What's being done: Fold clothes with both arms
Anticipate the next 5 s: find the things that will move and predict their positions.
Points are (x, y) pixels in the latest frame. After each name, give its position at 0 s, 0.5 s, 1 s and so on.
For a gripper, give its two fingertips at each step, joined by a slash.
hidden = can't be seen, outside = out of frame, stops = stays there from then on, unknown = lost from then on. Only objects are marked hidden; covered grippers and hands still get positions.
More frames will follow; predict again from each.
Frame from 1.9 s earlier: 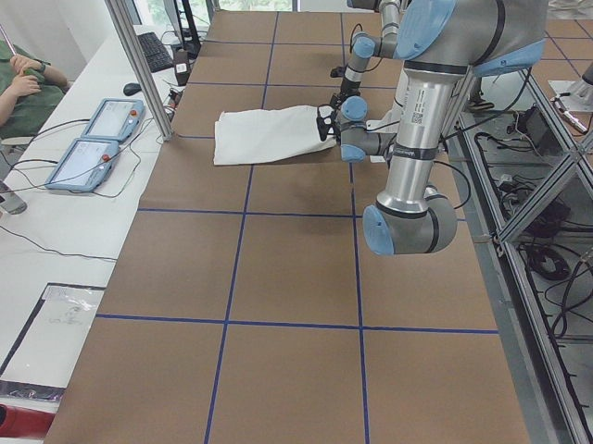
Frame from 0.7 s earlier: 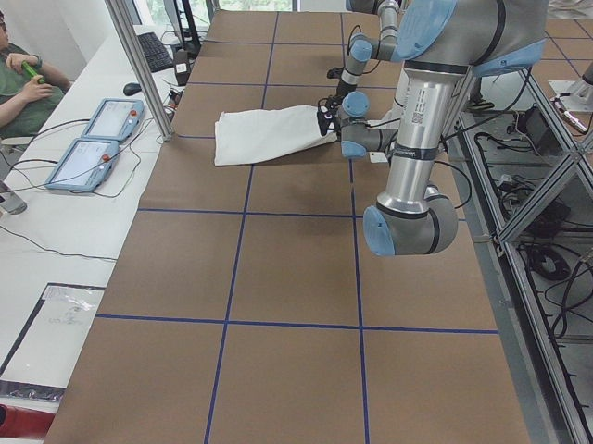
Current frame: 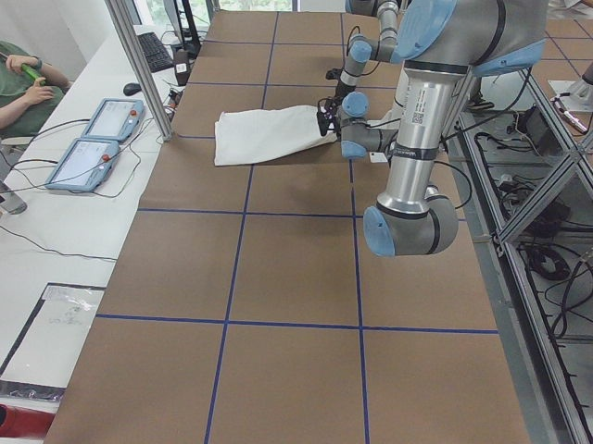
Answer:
white cloth: (271, 134) (271, 134) (271, 134) (271, 134) (271, 134) (271, 134) (274, 134) (283, 133) (292, 132) stops
robot's left gripper: (335, 131)/(335, 131) (336, 131)/(335, 130) (336, 131)/(335, 130) (336, 131)/(336, 130) (336, 131)/(335, 130) (336, 131)/(336, 130) (336, 131)/(336, 130) (336, 129)/(336, 129) (347, 109)/(347, 109) (341, 108)/(341, 108) (309, 120)/(309, 120)
robot's right gripper: (327, 118)/(339, 115) (325, 118)/(338, 116) (325, 118)/(339, 115) (325, 119)/(338, 116) (326, 121)/(337, 118) (326, 121)/(336, 118) (330, 119)/(331, 119) (331, 113)/(332, 113) (347, 89)/(348, 88) (339, 79)/(340, 79) (309, 91)/(309, 91)

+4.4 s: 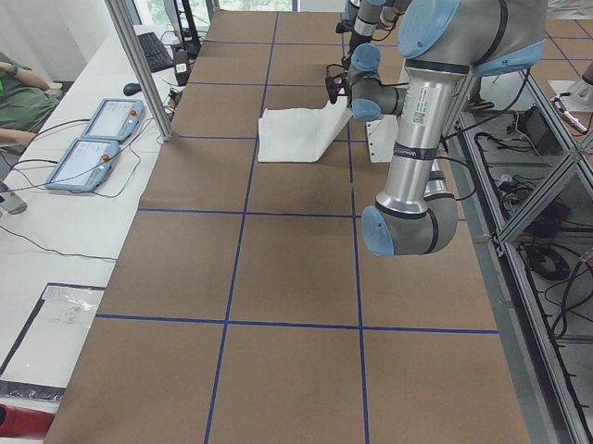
white cloth: (298, 131) (294, 133) (290, 135) (285, 137) (282, 138) (278, 139) stops
robot's left gripper: (348, 106)/(348, 105) (315, 117)/(315, 117) (290, 134)/(290, 134) (276, 142)/(276, 142) (268, 145)/(268, 145) (260, 156)/(261, 143) (254, 163)/(258, 144) stops
robot's right gripper: (346, 79)/(346, 79) (315, 88)/(316, 88) (290, 101)/(291, 100) (277, 105)/(278, 104) (269, 108)/(271, 106) (259, 113)/(267, 104) (253, 127)/(263, 115) (250, 128)/(257, 119) (250, 126)/(255, 118) (252, 121)/(252, 121) (249, 112)/(249, 112)

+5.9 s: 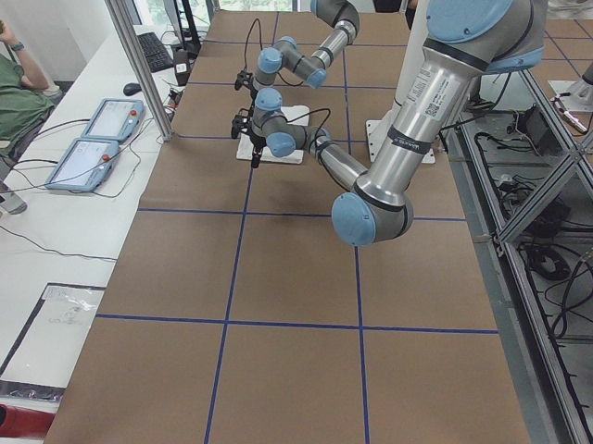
robot's left gripper: (254, 166)/(258, 148) (254, 167)/(259, 149) (254, 167)/(259, 148) (255, 166)/(259, 148) (256, 164)/(261, 145) (259, 171)/(266, 151) (246, 207)/(260, 188) (256, 273)/(273, 248) (284, 312)/(292, 280) (293, 317)/(297, 285) (288, 310)/(294, 278)
robot's right gripper: (251, 121)/(257, 107) (270, 133)/(274, 119) (257, 127)/(260, 112) (239, 113)/(243, 97) (238, 104)/(240, 90) (244, 67)/(243, 55) (261, 29)/(256, 19) (283, 7)/(278, 0) (296, 5)/outside stops

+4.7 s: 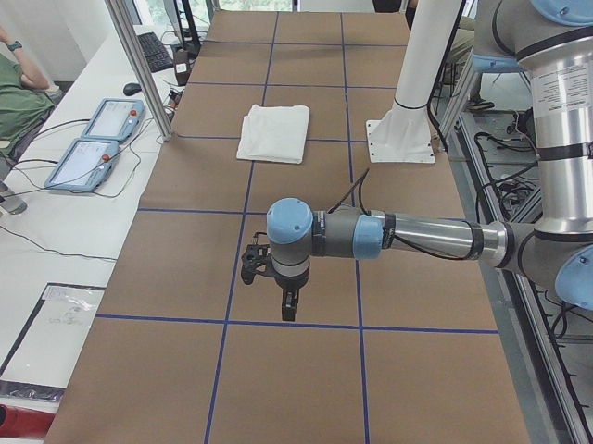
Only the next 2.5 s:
robot's left gripper: (290, 315)/(295, 283) (288, 308)/(293, 276) stops

